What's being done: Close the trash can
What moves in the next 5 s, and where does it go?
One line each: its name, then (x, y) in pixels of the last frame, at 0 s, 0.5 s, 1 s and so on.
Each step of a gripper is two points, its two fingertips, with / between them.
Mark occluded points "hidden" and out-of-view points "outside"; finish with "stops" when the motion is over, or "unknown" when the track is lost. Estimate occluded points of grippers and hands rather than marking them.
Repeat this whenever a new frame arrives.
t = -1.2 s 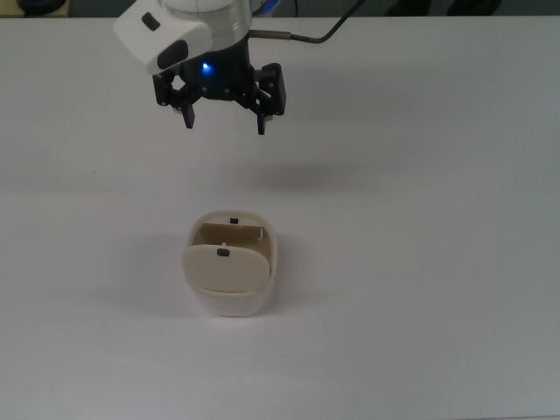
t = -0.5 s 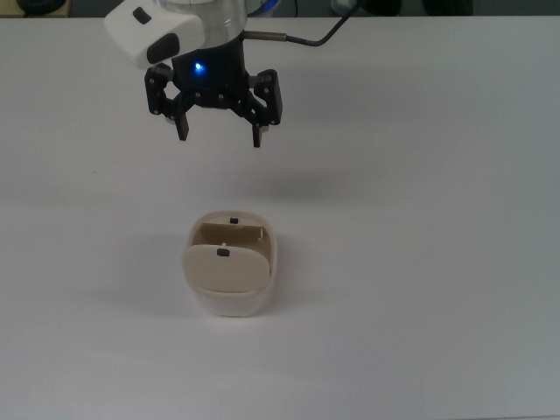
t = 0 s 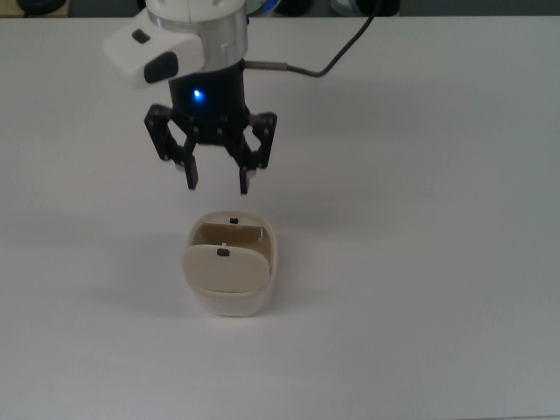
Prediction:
white trash can lid: (226, 269) (226, 269) (226, 269) (226, 266) (228, 254) stops
gripper: (194, 184)/(243, 189) (214, 231)/(223, 232) (219, 252)/(220, 252) (217, 254)/(217, 254) (226, 229)/(227, 229) (235, 229)/(235, 229) (235, 230)/(235, 230) (231, 211)/(241, 210) (202, 151)/(249, 151) (190, 140)/(254, 141) (190, 140)/(254, 141)

